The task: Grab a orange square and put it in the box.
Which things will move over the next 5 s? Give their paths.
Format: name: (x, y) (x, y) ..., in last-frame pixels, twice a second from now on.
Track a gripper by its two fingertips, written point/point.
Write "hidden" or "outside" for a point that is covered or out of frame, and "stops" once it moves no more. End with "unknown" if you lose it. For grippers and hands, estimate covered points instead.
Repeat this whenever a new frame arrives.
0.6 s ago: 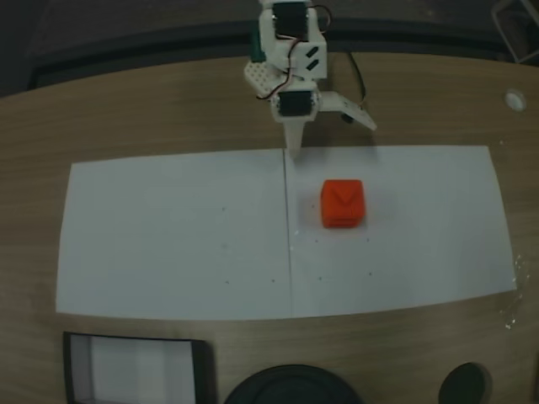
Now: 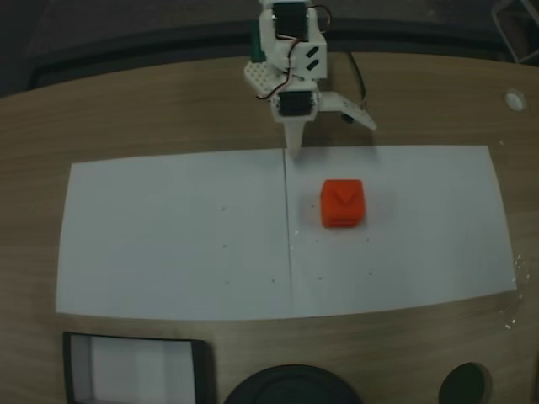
orange cube: (343, 203) (343, 203) (343, 203) (343, 203) (343, 203) (331, 202) (275, 199) (218, 196) (182, 260) (153, 341) (114, 367)
gripper: (296, 173)/(296, 173) (296, 173)/(296, 173) (305, 162)/(301, 162) (363, 177)/(340, 148) (333, 209)/(320, 170) (347, 205)/(332, 168) (336, 220)/(330, 202) (208, 200)/(215, 194) (138, 297)/(151, 284) (124, 373)/(135, 361) (101, 379)/(111, 369)

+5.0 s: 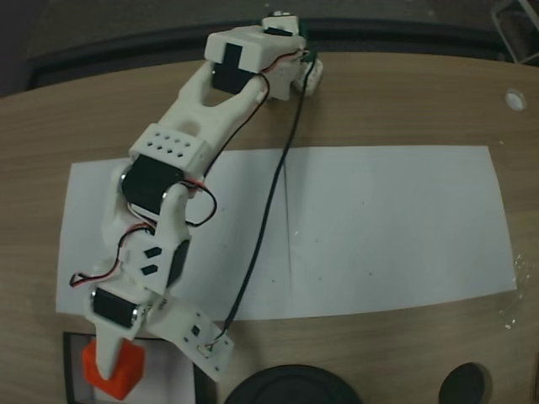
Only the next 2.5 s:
orange cube: (114, 367) (123, 365) (133, 363) stops
gripper: (101, 379)/(111, 369) (102, 372)/(118, 356) (127, 358)/(134, 350) (305, 180)/(305, 180) (294, 45)/(294, 45) (293, 125)/(293, 125)

